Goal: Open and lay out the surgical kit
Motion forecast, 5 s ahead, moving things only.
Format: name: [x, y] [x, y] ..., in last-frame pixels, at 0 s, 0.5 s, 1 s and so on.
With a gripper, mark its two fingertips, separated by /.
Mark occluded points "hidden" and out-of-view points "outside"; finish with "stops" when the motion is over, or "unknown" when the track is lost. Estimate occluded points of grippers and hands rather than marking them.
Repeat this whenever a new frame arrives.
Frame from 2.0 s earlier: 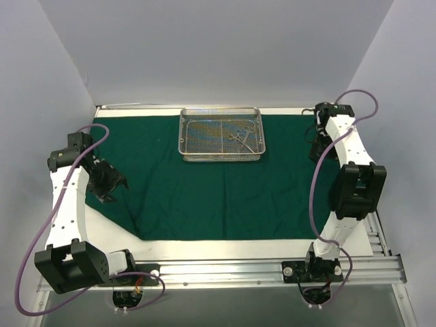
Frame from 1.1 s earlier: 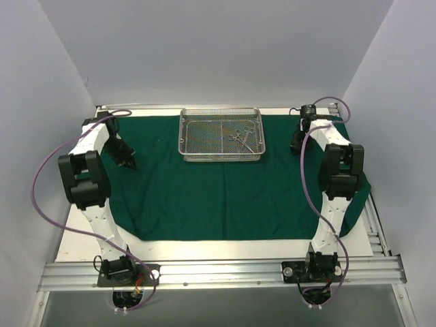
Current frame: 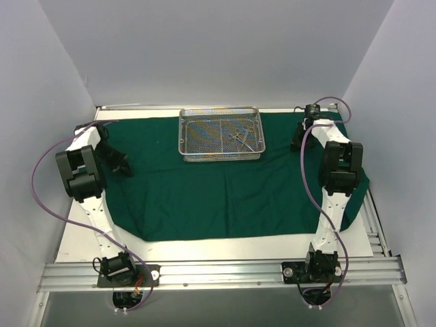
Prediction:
robot's left gripper: [132, 176]/[132, 176] [118, 165]/[121, 162] [124, 178]/[127, 175] [127, 178]/[130, 175] [128, 180]/[131, 177] [129, 182]/[132, 178] [116, 182]/[119, 179] [124, 183]/[124, 183] [123, 195]/[123, 195] [60, 195]/[60, 195] [110, 195]/[110, 195]
robot's right gripper: [293, 150]/[294, 151] [297, 155]/[302, 157] [321, 182]/[322, 183] [334, 199]/[336, 199] [365, 187]/[367, 188] [338, 171]/[340, 171] [282, 156]/[284, 157] [272, 170]/[274, 171] [276, 169]/[277, 169] [271, 168]/[273, 169] [268, 169]/[270, 170]

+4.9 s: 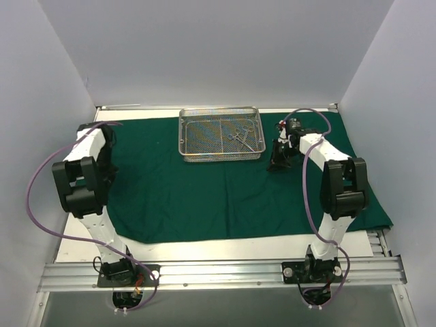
robot's left gripper: [106, 192]/[106, 192] [121, 218]/[121, 218] [121, 221]/[121, 221] [125, 216]/[125, 216] [117, 227]/[117, 227] [91, 230]/[91, 230] [96, 212]/[96, 212] [122, 178]/[122, 178] [117, 204]/[117, 204] [109, 210]/[109, 210] [111, 202]/[111, 202]
robot's right gripper: [268, 170]/[270, 170] [267, 172]/[269, 172] [265, 177]/[266, 177] [264, 176]/[266, 177] [264, 175]/[266, 176] [260, 175]/[262, 176] [256, 174]/[258, 174] [280, 174]/[282, 174] [285, 189]/[287, 190] [293, 193]/[294, 195] [301, 192]/[303, 194]

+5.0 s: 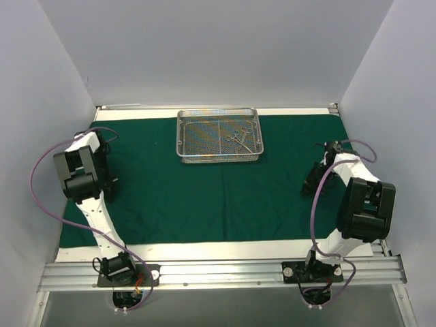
robot's left gripper: [111, 202]/[111, 202] [128, 187]/[128, 187] [125, 200]/[125, 200] [116, 188]/[116, 188] [116, 191]/[116, 191] [115, 190]/[115, 190] [109, 191]/[123, 182] [154, 141]/[169, 134] [166, 144]/[182, 139] [171, 143]/[184, 139] [181, 143]/[182, 143]
robot's right gripper: [301, 192]/[303, 194] [294, 173]/[295, 174] [302, 183]/[303, 184] [307, 188]/[309, 189] [311, 198]/[313, 199] [313, 190]/[316, 192] [300, 137]/[324, 145] [256, 118]/[276, 122] [253, 129]/[269, 133] [250, 134]/[262, 136] [256, 137]/[260, 137]

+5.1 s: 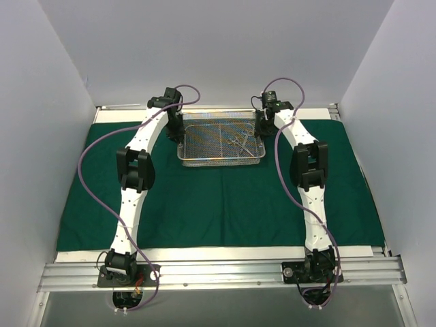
wire mesh tray: [221, 139] [222, 139] [240, 141] [275, 171] [290, 189] [296, 195] stops
steel ring-handled forceps: [240, 145] [242, 145] [262, 150] [288, 183] [295, 195] [291, 190] [285, 185] stops
steel ring-handled forceps: [239, 143] [240, 143] [260, 149] [288, 191] [296, 209] [297, 213] stops
steel surgical scissors: [245, 140] [247, 140] [270, 148] [304, 190] [310, 211] [310, 215] stops
robot's left gripper: [181, 143]/[182, 143] [182, 142]/[183, 141] [201, 134]/[202, 134] [243, 146]/[244, 146] [264, 159]/[265, 159] [267, 161]/[269, 162] [267, 162]/[280, 163] [256, 135]/[269, 134] [204, 138]/[216, 136] [188, 152]/[199, 149] [184, 153]/[195, 150]
robot's right gripper: [256, 137]/[260, 137] [258, 137]/[262, 138] [284, 145]/[288, 147] [320, 196]/[324, 200] [327, 220]/[330, 224] [323, 225]/[329, 231] [310, 216]/[328, 236] [322, 182]/[345, 203] [287, 162]/[301, 167] [281, 172]/[290, 174] [281, 184]/[290, 185]

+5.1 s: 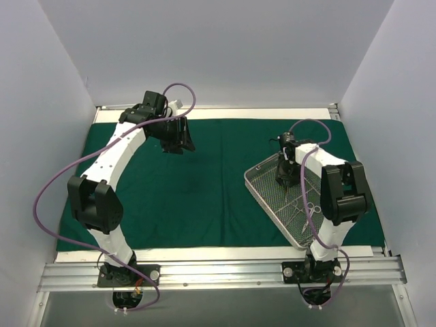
steel ring-handled forceps: [285, 185] [285, 185] [286, 179] [249, 150] [213, 124] [199, 127] [192, 130] [191, 130] [189, 130] [194, 139] [204, 154]
robot's left gripper: [184, 152]/[195, 150] [184, 153]/[195, 151] [188, 154]/[198, 151] [208, 147]/[214, 144] [194, 143]/[200, 141] [184, 147]/[191, 145] [184, 147]/[191, 145] [188, 145]/[190, 145] [191, 146]/[191, 146] [181, 150]/[190, 147] [167, 148]/[176, 143]
robot's right gripper: [281, 184]/[290, 186] [282, 184]/[286, 185] [284, 176]/[288, 177] [238, 133]/[240, 134] [211, 126]/[214, 127] [192, 131]/[195, 132] [189, 130]/[192, 131] [186, 129]/[189, 130] [186, 131]/[189, 132] [188, 135]/[192, 136] [218, 167]/[220, 164]

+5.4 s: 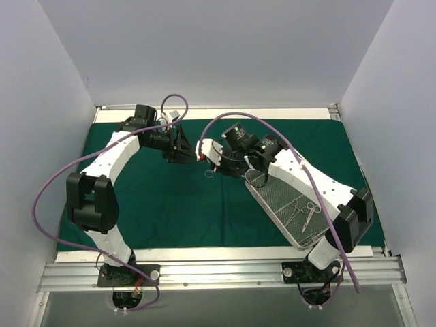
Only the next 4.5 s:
steel ring-handled forceps: [213, 168] [226, 189] [230, 208] [234, 210] [232, 208] [219, 185] [200, 149] stops
robot's left gripper: [192, 161]/[198, 156] [208, 173]/[214, 168] [218, 191]/[222, 188] [229, 205]/[233, 203] [233, 207]/[233, 207] [211, 178]/[211, 178] [193, 151]/[193, 151] [195, 155]/[195, 155] [194, 157]/[194, 157] [191, 161]/[195, 157]
robot's right gripper: [225, 173]/[226, 169] [241, 188]/[241, 184] [245, 208]/[243, 204] [248, 210]/[246, 205] [251, 211]/[249, 206] [250, 204]/[253, 172] [247, 155]/[273, 145] [249, 149]/[276, 145] stops

